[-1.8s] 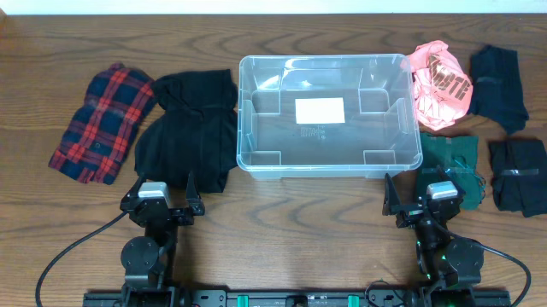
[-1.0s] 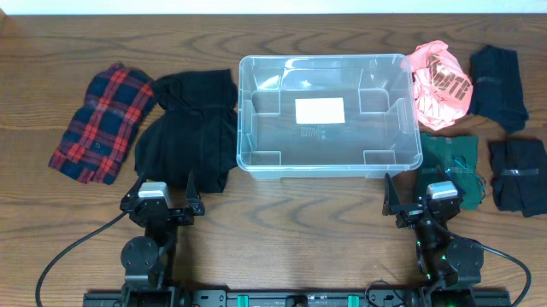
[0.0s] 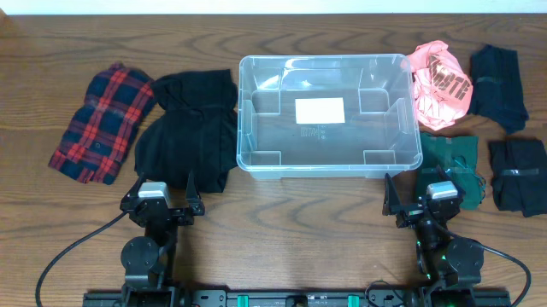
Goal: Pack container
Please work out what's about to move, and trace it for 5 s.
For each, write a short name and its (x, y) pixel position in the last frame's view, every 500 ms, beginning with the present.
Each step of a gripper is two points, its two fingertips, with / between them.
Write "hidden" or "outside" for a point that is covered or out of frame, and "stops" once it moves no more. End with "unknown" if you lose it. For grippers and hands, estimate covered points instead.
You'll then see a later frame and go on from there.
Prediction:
robot's right gripper: (388, 174)/(435, 167) (388, 174)/(435, 167) (388, 174)/(435, 167) (388, 174)/(435, 167) (388, 174)/(435, 167) (388, 174)/(435, 167) (389, 172)/(437, 165) (454, 137)/(516, 144) (470, 60)/(543, 65) (508, 47)/outside (493, 67)/(534, 80)

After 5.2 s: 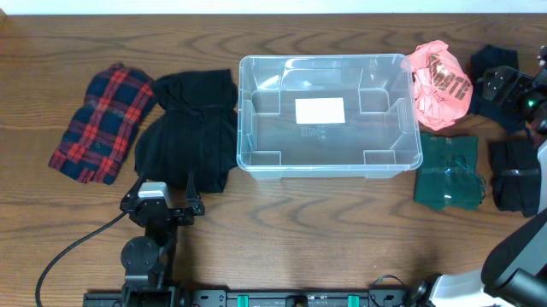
pink printed shirt: (440, 86) (439, 86) (435, 86) (431, 87) (427, 87) (427, 87) (427, 87) (426, 88) (403, 81) (368, 68) (332, 55)
robot's right gripper: (489, 72)/(526, 85) (462, 72)/(499, 82) (441, 85)/(479, 94) (425, 98)/(454, 108) (433, 90)/(468, 101) (443, 75)/(482, 82) (428, 88)/(464, 95) (429, 94)/(446, 99) (451, 94)/(453, 94) (465, 35)/(468, 35) (354, 47)/(357, 48)

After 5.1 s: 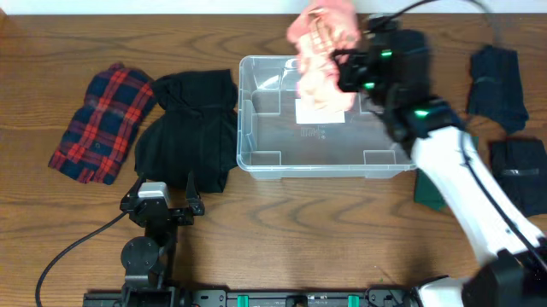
pink printed shirt: (325, 53) (265, 90) (270, 88) (272, 94) (272, 101) (272, 108) (274, 112) (275, 113) stops
robot's right gripper: (335, 55)/(337, 55) (276, 93)/(278, 93) (285, 93)/(287, 93) (287, 100)/(289, 100) (284, 102)/(286, 103) (267, 94)/(297, 100) (265, 100)/(296, 85) (292, 90)/(292, 90) (288, 103)/(288, 103) (326, 57)/(331, 56) (460, 99)/(463, 101)

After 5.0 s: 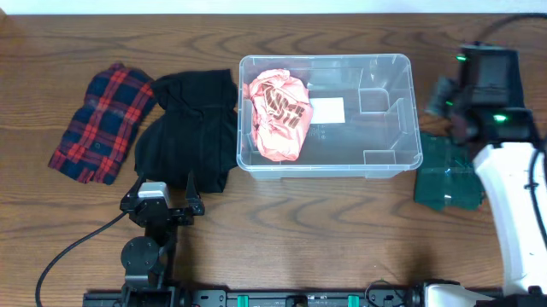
green folded garment: (448, 171) (448, 171) (448, 171) (448, 171) (446, 169) (452, 151) (481, 101) (413, 81) (356, 92) (323, 102) (327, 107)
robot's right gripper: (460, 99)/(463, 101) (499, 138)/(502, 140) (478, 153)/(492, 161) (457, 157)/(494, 181) (445, 171)/(472, 191) (451, 176)/(454, 179) (484, 102)/(488, 104) (375, 70)/(380, 70) (331, 97)/(335, 98) (329, 103)/(340, 105) (321, 102)/(350, 101)

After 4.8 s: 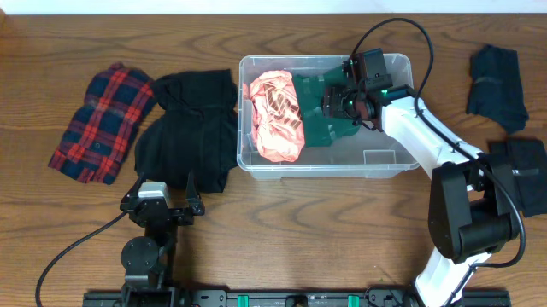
robot's right gripper: (322, 102)/(350, 105) (322, 98)/(354, 91) (336, 99)/(360, 91) (357, 101)/(358, 100) (364, 110)/(364, 110) (354, 118)/(354, 118) (367, 108)/(367, 108) (372, 110)/(372, 110) (363, 116)/(363, 116) (352, 120)/(352, 120) (350, 111)/(353, 111)

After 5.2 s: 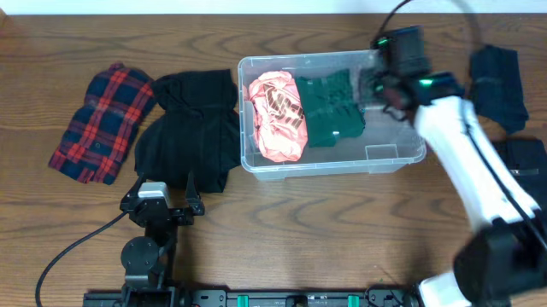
pink printed shirt: (278, 116) (278, 116) (278, 116) (278, 116) (278, 116) (278, 116) (278, 116) (278, 116) (275, 117) (265, 122) (264, 124)
green folded garment: (329, 109) (329, 109) (329, 109) (329, 109) (329, 109) (329, 109) (329, 109) (329, 109) (327, 110) (319, 116) (318, 118)
dark navy folded garment: (497, 88) (497, 88) (497, 88) (497, 88) (497, 88) (497, 88) (496, 87) (487, 87) (459, 90) (453, 95) (451, 97)
clear plastic bin: (329, 113) (329, 113) (329, 113) (329, 113) (329, 113) (329, 113) (329, 113) (329, 113) (326, 115) (314, 121) (313, 122)
robot's right gripper: (370, 81)/(375, 81) (512, 108)/(520, 112) outside outside (529, 90)/outside (501, 92)/outside (492, 95)/(533, 101) (466, 99)/(494, 107) (401, 107)/(430, 112) (391, 122)/(420, 129) (470, 75)/(505, 96)

